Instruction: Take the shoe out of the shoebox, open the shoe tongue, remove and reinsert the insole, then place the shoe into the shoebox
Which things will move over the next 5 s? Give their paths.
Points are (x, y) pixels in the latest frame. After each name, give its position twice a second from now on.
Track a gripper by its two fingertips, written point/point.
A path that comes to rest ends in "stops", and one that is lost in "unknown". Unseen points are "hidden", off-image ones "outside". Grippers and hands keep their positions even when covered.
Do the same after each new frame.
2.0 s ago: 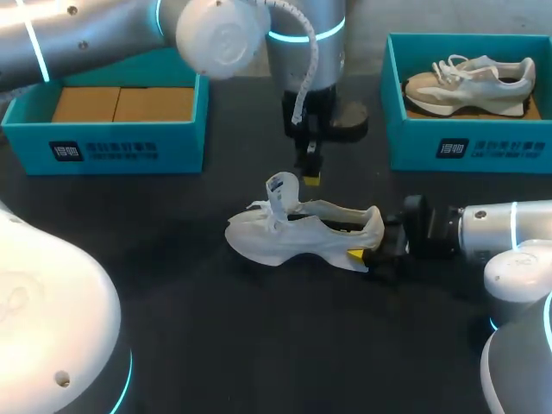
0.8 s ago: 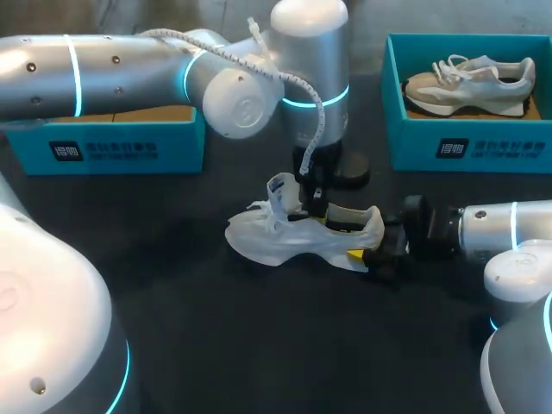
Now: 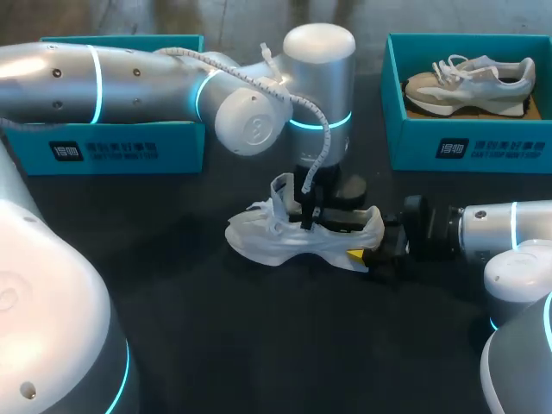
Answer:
robot's left gripper: (314, 239)/(314, 240) (316, 245)/(316, 246) (314, 242)/(313, 248) (315, 233)/(313, 243) (317, 224)/(314, 236) (318, 223)/(318, 225) (315, 217)/(314, 219) (306, 211)/(306, 212) (311, 212)/(310, 213) (319, 196)/(313, 218) (319, 197)/(310, 222)

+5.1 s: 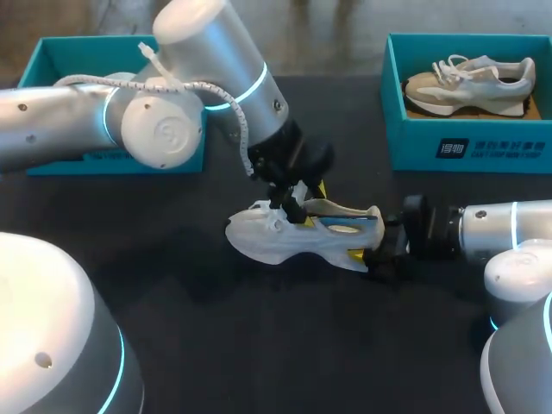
robot's left gripper: (319, 199)/(310, 224) (328, 204)/(320, 223) (336, 194)/(321, 229) (330, 195)/(313, 233) (334, 207)/(328, 222) (338, 209)/(338, 209) (337, 180)/(336, 180) (325, 156)/(325, 157) (316, 152)/(312, 160) (323, 149)/(304, 191) (329, 169)/(310, 215)

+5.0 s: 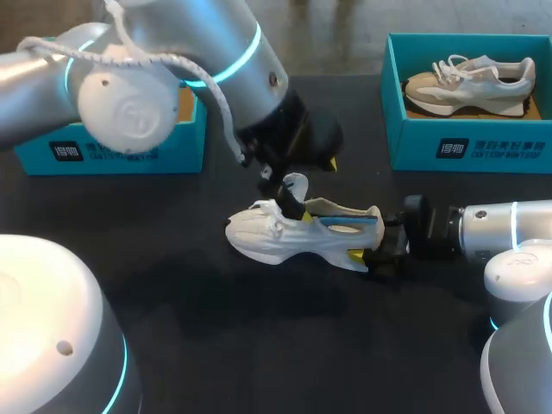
blue insole: (312, 223) (312, 223) (312, 223) (312, 223) (312, 223) (312, 223) (314, 220) (323, 214) (347, 199) (365, 179) (377, 160)
robot's left gripper: (329, 169)/(310, 215) (331, 189)/(316, 228) (332, 200)/(319, 231) (335, 200)/(326, 227) (342, 209)/(335, 231) (346, 209)/(340, 228) (346, 212)/(344, 223) (355, 208)/(354, 211) (379, 188)/(378, 191) (395, 160)/(395, 163) (412, 126)/(412, 129)

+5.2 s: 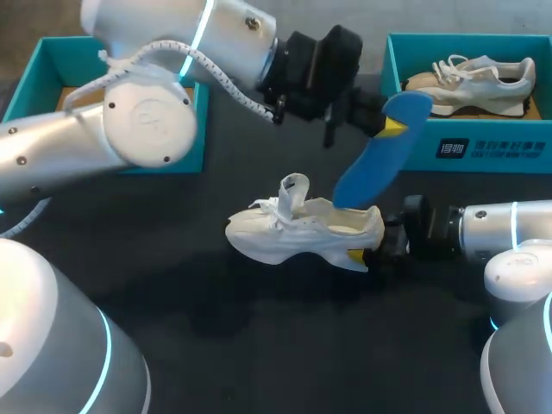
blue insole: (382, 153) (382, 138) (387, 109) (389, 77) (374, 49) (354, 26) (343, 20) (326, 31) stops
robot's left gripper: (404, 125)/(404, 128) (404, 119)/(404, 122) (398, 64)/(398, 67) (398, 21)/(398, 23) outside outside outside outside stops
robot's right gripper: (350, 253)/(358, 227) (350, 253)/(358, 227) (350, 253)/(358, 227) (350, 253)/(358, 227) (350, 253)/(358, 227) (350, 253)/(358, 227) (350, 253)/(358, 227) (350, 253)/(358, 227) (351, 251)/(360, 225) (364, 253)/(376, 220) (387, 255)/(398, 220)

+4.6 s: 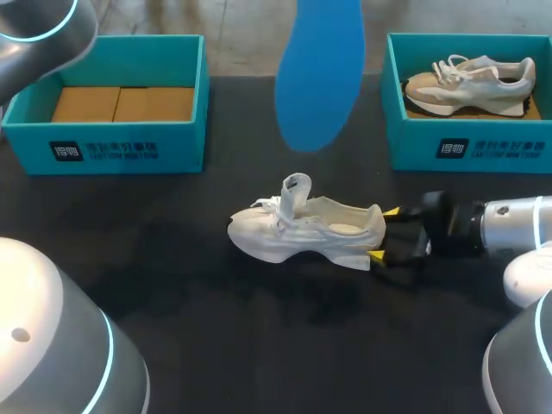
robot's right gripper: (368, 254)/(381, 220) (391, 254)/(402, 218) (398, 241)/(407, 202) (379, 227)/(387, 186) (365, 217)/(372, 177) (354, 213)/(363, 173) (352, 214)/(360, 175) (340, 209)/(349, 171) (332, 209)/(341, 172) (324, 216)/(333, 182) (323, 213)/(328, 196)

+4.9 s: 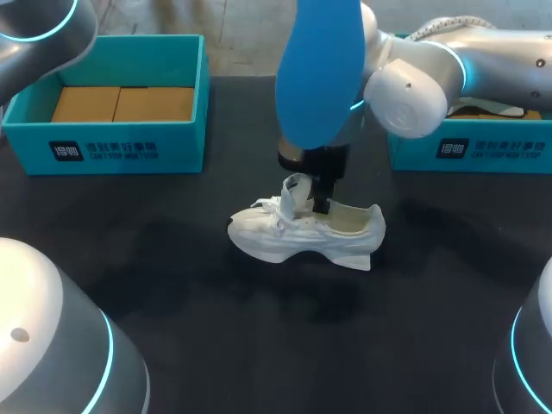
white sneaker: (306, 229) (306, 229) (310, 218) (315, 210) (317, 208) (323, 213) (336, 216) (338, 219) (335, 225) stops
robot's right gripper: (322, 216)/(328, 194) (324, 208)/(325, 206) (326, 202)/(327, 200) (335, 196)/(336, 195) (335, 194)/(336, 193) (337, 199)/(339, 198) (345, 206)/(347, 206) (350, 209)/(352, 209) (344, 214)/(346, 214) (346, 223)/(347, 223) (337, 216)/(359, 218)

